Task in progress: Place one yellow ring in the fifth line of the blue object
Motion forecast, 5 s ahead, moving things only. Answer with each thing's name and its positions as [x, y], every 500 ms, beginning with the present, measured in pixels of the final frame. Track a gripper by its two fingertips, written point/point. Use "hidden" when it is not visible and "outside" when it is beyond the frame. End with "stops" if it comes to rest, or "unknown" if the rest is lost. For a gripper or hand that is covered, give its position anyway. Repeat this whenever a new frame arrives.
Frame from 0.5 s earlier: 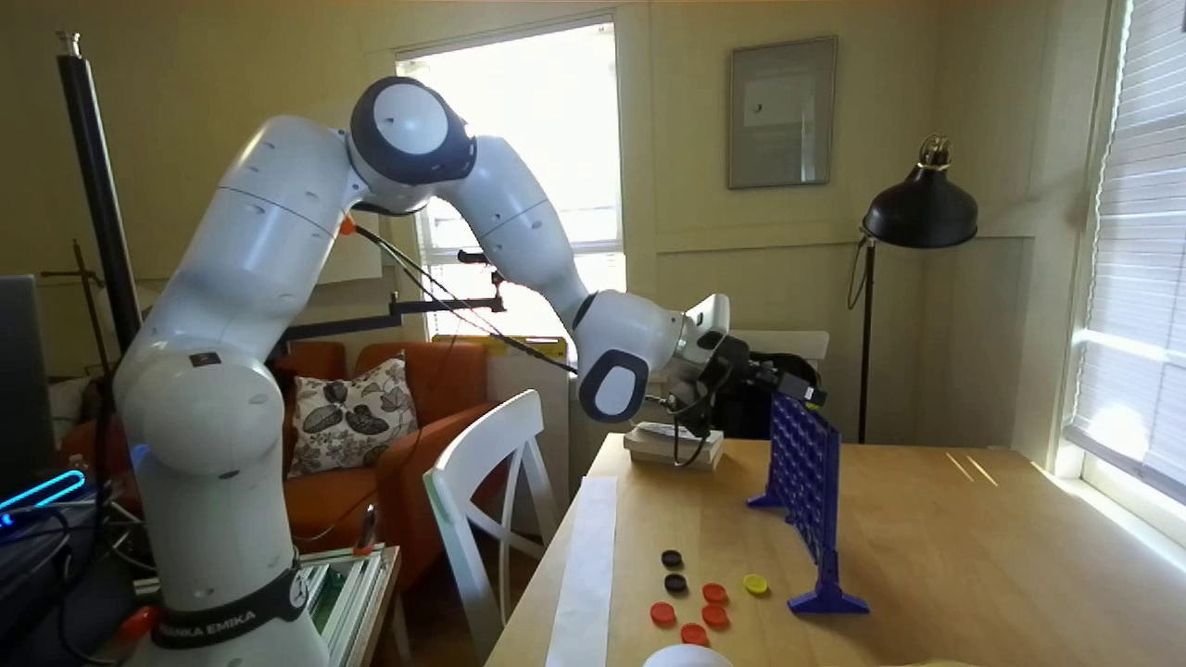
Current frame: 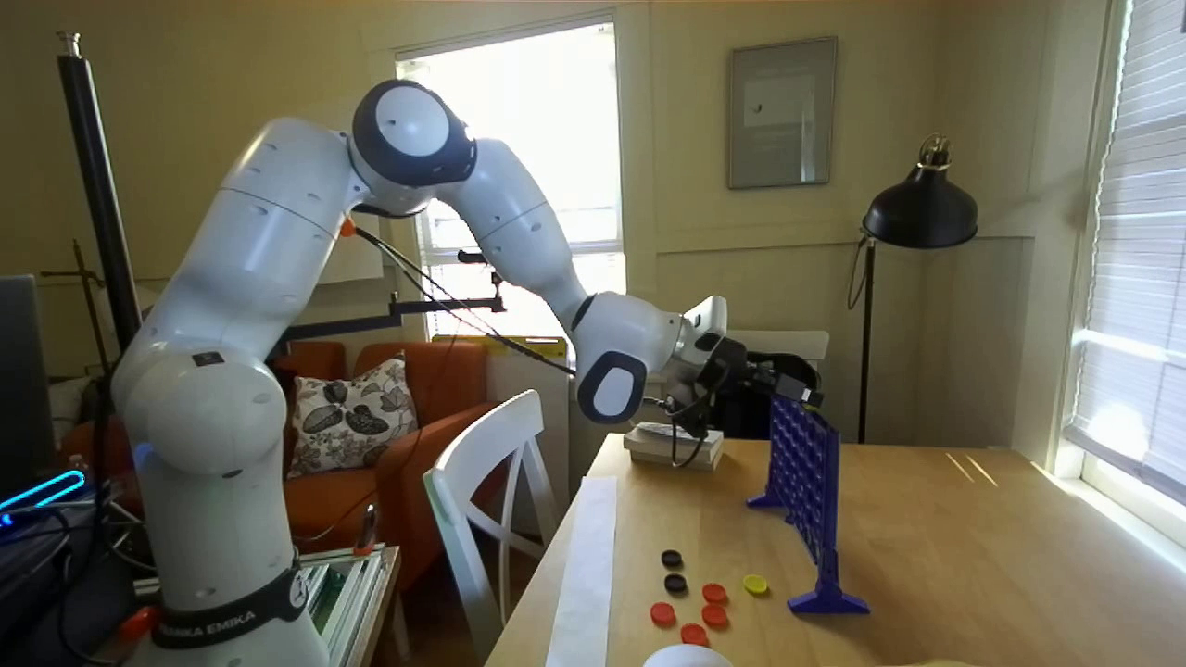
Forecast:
gripper: [818, 399]/[806, 395] [819, 400]/[807, 396] [819, 400]/[807, 396] [816, 400]/[805, 396] [818, 402]/[808, 398] [818, 403]/[807, 398] [820, 406]/[804, 399] [819, 409]/[794, 397] [812, 396]/[789, 386] [801, 387]/[782, 374] [754, 416]/[743, 394]

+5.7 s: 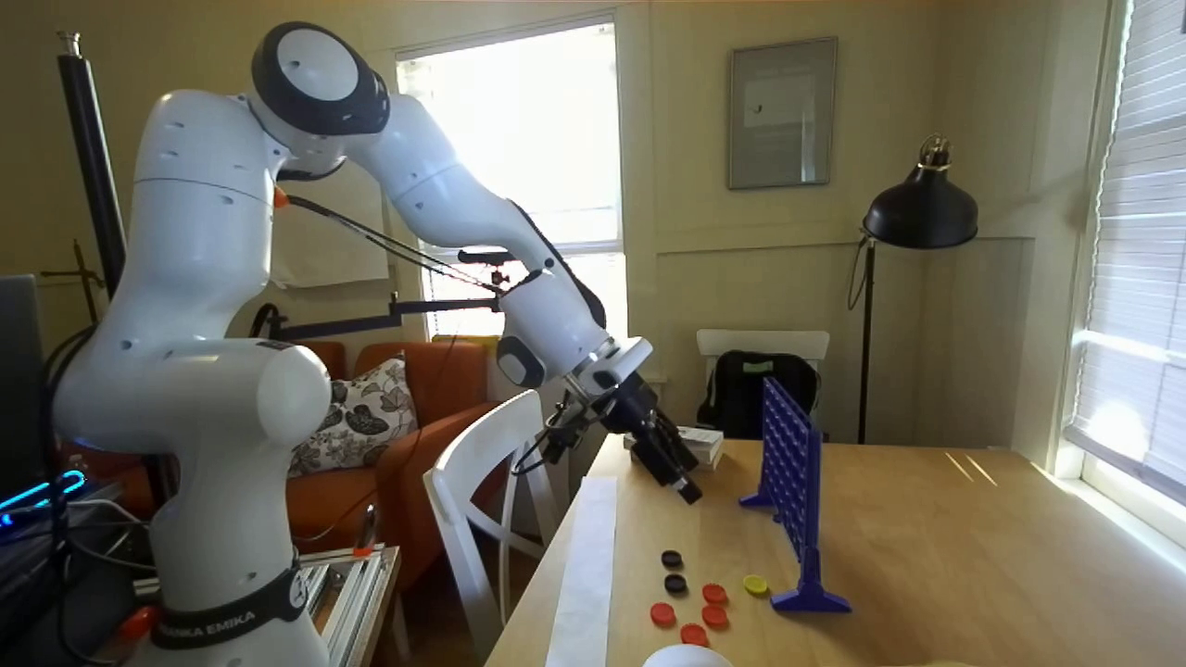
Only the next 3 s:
gripper: [698, 495]/[694, 466] [696, 501]/[679, 475] [692, 514]/[670, 483] [703, 508]/[677, 476] [719, 456]/[692, 430] stops

